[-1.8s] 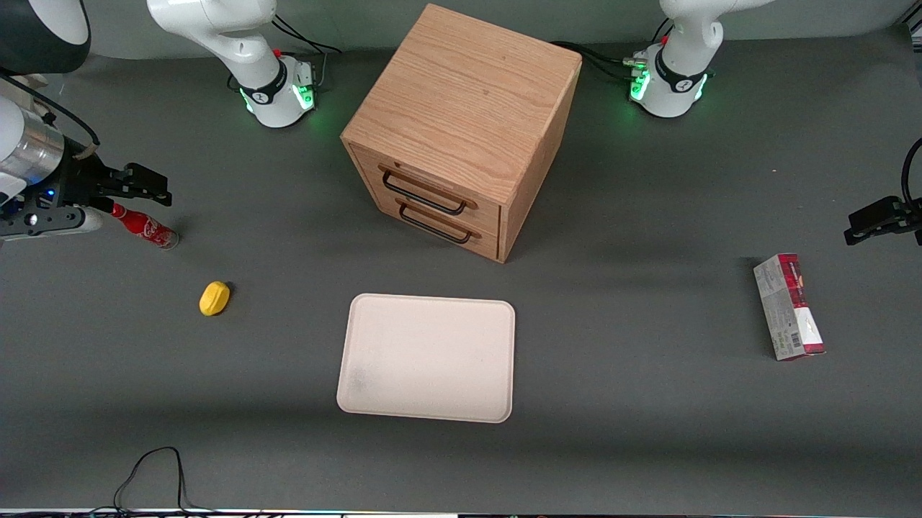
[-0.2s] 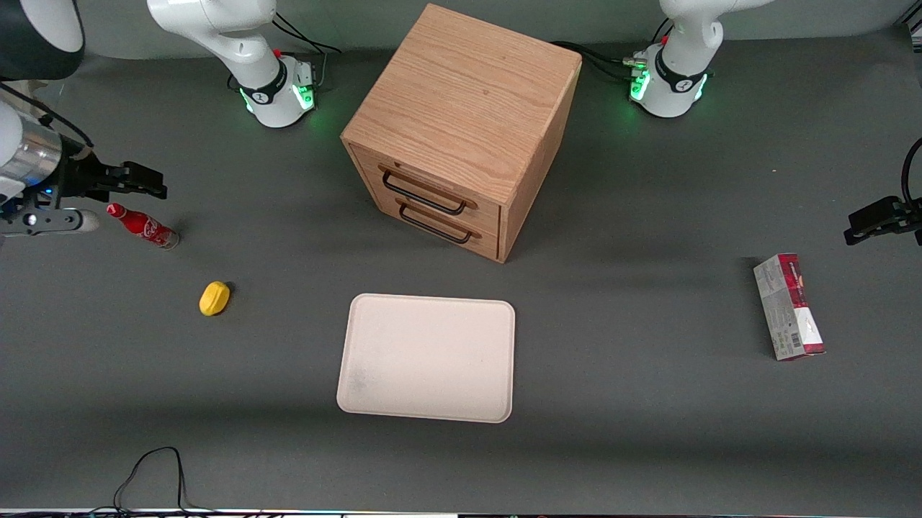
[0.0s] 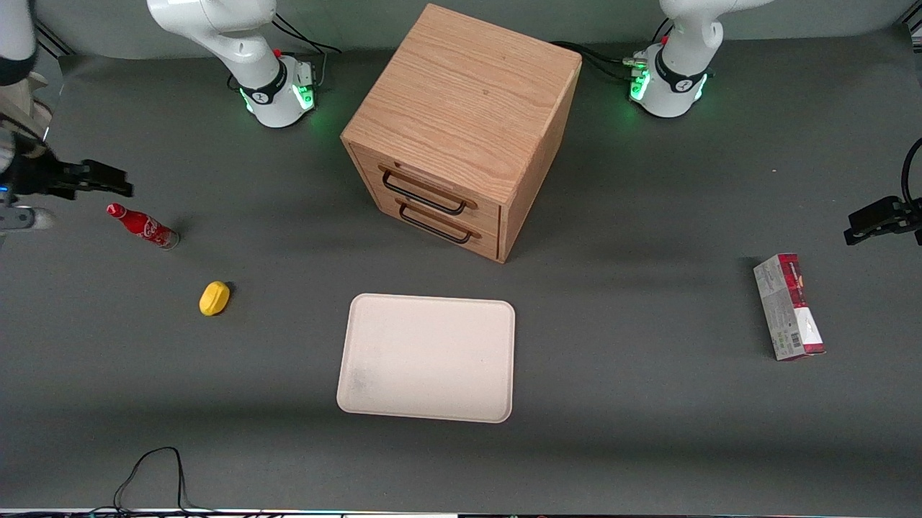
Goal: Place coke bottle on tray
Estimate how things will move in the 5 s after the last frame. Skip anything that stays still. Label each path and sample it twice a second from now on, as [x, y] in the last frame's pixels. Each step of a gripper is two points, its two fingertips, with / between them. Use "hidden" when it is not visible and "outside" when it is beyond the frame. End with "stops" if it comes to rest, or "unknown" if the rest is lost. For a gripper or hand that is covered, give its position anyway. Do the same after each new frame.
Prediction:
gripper: [78, 194]/[130, 192] outside/[19, 162] outside/[17, 145] [24, 160]/[69, 154] [66, 181]/[106, 175] [83, 194]/[122, 189] [90, 207]/[129, 204] [103, 216]/[141, 212] [114, 217]/[136, 214] [119, 217]/[133, 215] [113, 216]/[127, 214]

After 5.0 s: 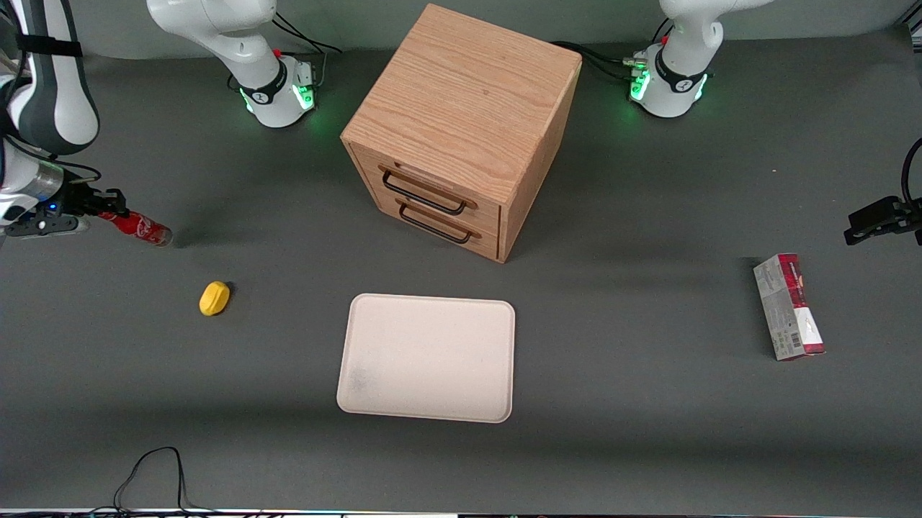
red coke bottle: [138, 227] [99, 222] [107, 245] [214, 283] [299, 321] [348, 354] [357, 369] [354, 373] [351, 374] stops
gripper: [113, 216]/[127, 214] [61, 208]/[79, 206] [72, 234]/[91, 233] [189, 278]/[208, 280] [279, 314]/[296, 317] [330, 347]/[345, 350] [333, 361]/[349, 364] [333, 363]/[349, 366] [320, 363]/[358, 369] stops

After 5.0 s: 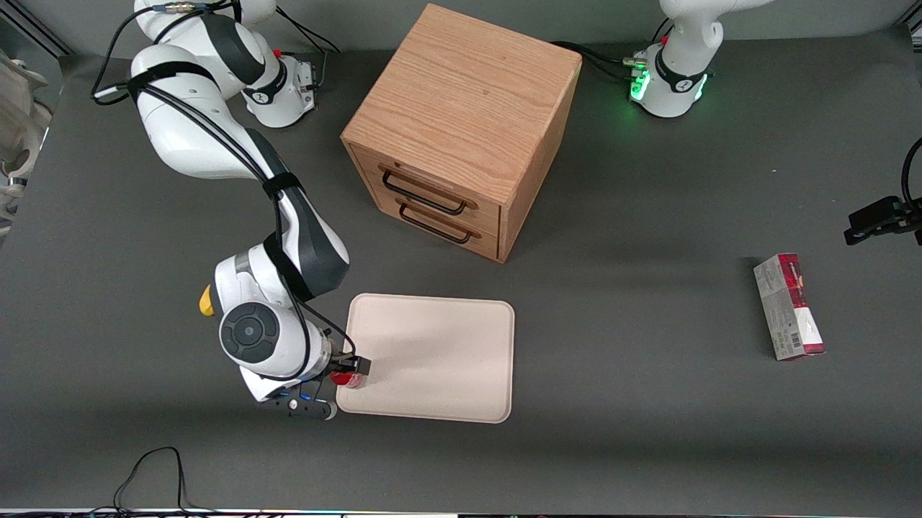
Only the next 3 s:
gripper: [316, 360]/[359, 368] [287, 328]/[333, 335] [198, 274]/[250, 272] [115, 202]/[167, 196] [118, 197]/[170, 190] [109, 198]/[162, 191] [97, 198]/[151, 190]

